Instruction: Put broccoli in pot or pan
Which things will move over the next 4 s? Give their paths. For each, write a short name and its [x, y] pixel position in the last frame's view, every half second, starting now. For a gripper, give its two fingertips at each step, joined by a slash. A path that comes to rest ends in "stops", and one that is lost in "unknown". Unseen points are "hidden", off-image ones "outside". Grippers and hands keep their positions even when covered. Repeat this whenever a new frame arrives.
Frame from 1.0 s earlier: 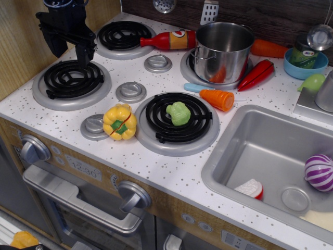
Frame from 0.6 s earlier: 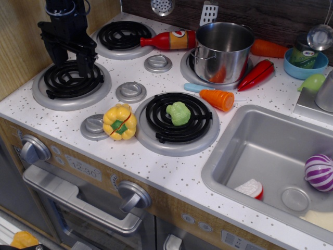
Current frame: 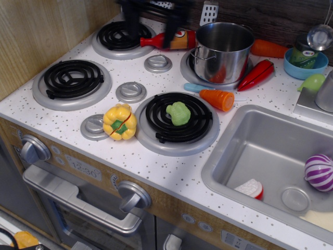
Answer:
green toy broccoli: [178, 113] [178, 113] [178, 113] [178, 113] [177, 113] [176, 104] [171, 55] [196, 24] hidden
black robot gripper: [133, 38]/[166, 48] [167, 64]/[203, 74] [166, 92]/[201, 101] [158, 103]/[193, 108] [158, 117]/[193, 122] [163, 107]/[190, 112] [160, 54]/[184, 64] [187, 24]/[210, 35] [196, 26]/[223, 40]

